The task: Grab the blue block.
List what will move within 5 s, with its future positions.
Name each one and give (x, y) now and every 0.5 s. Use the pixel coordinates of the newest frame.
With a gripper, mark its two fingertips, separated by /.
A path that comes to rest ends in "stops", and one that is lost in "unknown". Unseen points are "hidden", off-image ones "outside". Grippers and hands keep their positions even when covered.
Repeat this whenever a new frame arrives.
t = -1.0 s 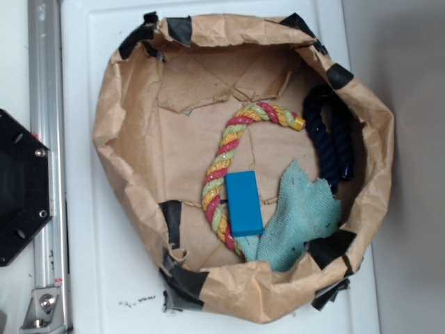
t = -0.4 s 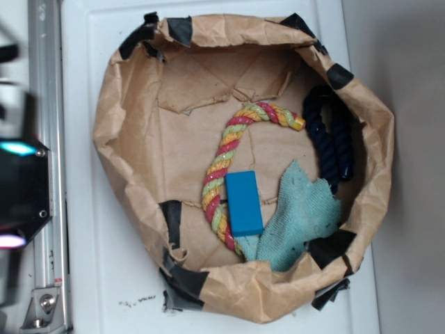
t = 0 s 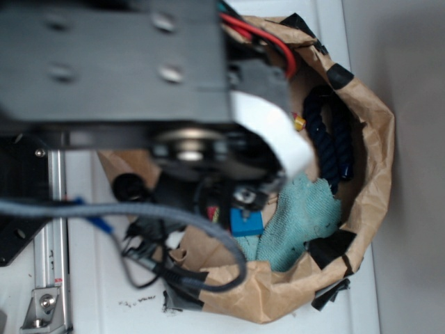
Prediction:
blue block: (244, 203) (244, 203) (244, 203) (244, 203) hidden (248, 202) (265, 196) (260, 196) (261, 197) (254, 196) (218, 189)
multicolored rope: (240, 169) (240, 169) (240, 169) (240, 169) (240, 169) (241, 170) (245, 173) (244, 174) (245, 174) (243, 175) (232, 177)
black robot gripper: (170, 209)/(254, 182) (176, 200)/(257, 179) (182, 191)/(261, 175) (204, 190)/(281, 174) (209, 205)/(287, 188) (217, 206)/(291, 190) (240, 200)/(304, 185) (232, 201)/(291, 189) (243, 200)/(278, 193) (236, 198)/(271, 192) (200, 192)/(237, 184)

